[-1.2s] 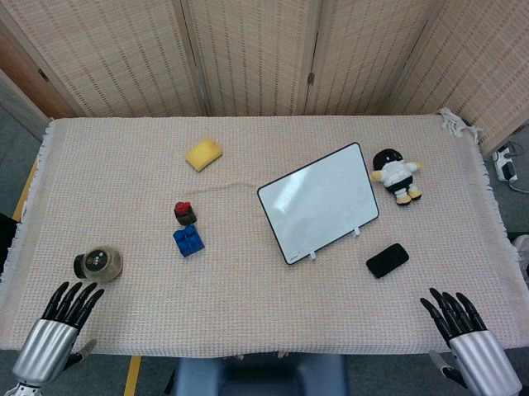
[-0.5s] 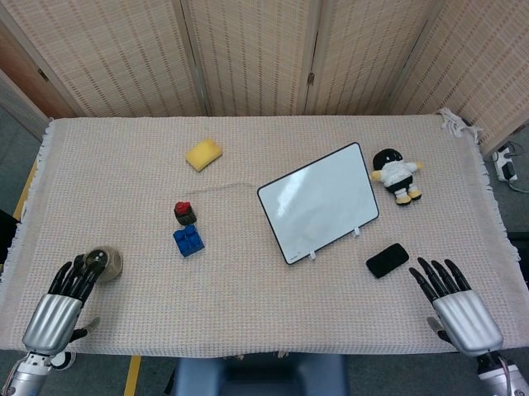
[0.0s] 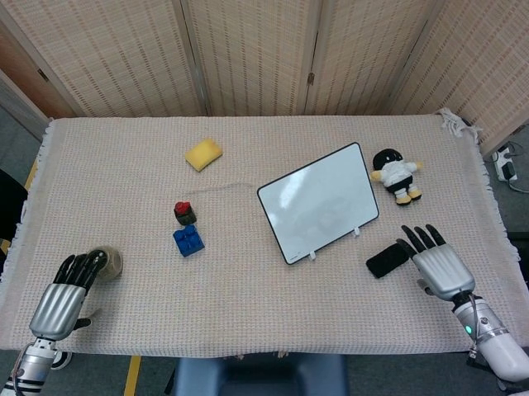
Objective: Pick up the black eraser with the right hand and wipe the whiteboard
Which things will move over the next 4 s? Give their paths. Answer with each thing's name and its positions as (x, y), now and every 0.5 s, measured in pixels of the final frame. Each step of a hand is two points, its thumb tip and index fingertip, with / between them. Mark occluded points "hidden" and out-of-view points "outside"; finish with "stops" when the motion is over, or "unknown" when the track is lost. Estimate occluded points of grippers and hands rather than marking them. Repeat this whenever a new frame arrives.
black eraser: (388, 260) (388, 260) (388, 260) (387, 256) (372, 238) (349, 215) (335, 202) stops
left robot hand: (99, 312)/(106, 257) (83, 310)/(86, 253) (75, 313)/(80, 251) (71, 311)/(76, 249) (70, 311)/(74, 249) (69, 312)/(73, 250) (74, 315)/(76, 255) (77, 318)/(81, 257) (72, 314)/(75, 252)
right robot hand: (418, 281)/(397, 240) (403, 275)/(385, 242) (391, 275)/(374, 247) (390, 271)/(376, 242) (377, 253)/(364, 225) (353, 230)/(342, 203) (337, 218)/(328, 191) (339, 215)/(327, 175) (368, 242)/(363, 197)

